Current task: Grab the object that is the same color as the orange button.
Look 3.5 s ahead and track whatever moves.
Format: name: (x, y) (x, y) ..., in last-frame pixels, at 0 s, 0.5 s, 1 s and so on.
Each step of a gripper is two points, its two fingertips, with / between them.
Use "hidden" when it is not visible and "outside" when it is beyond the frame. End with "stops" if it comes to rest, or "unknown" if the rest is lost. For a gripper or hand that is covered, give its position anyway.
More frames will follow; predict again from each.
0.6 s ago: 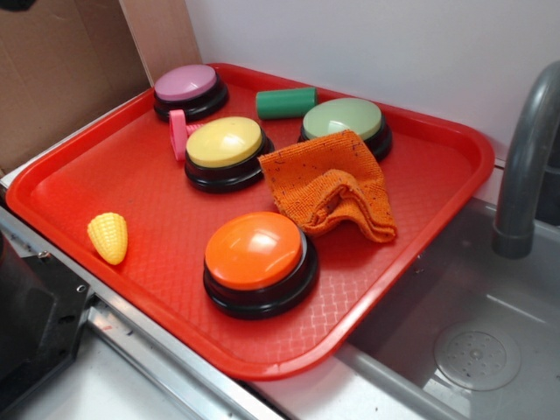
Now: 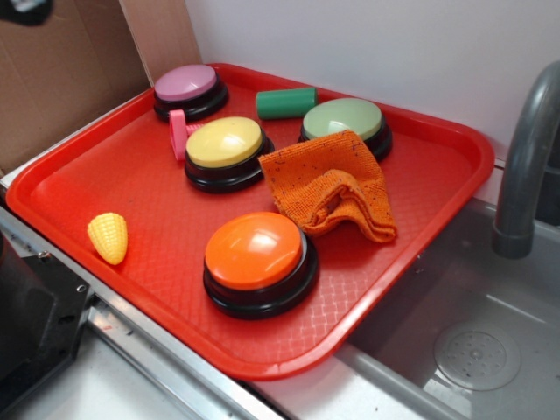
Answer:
orange cloth: (329, 185) (329, 185) (329, 185) (330, 188) (328, 189) (324, 188) (240, 134) (156, 81)
robot's right gripper: outside/(44, 13) (198, 79)/(257, 93) (279, 161)/(348, 173) (322, 212)/(392, 217) (326, 214)/(378, 221) (323, 210)/(357, 219) (268, 148)/(287, 158) (126, 90)/(139, 99)

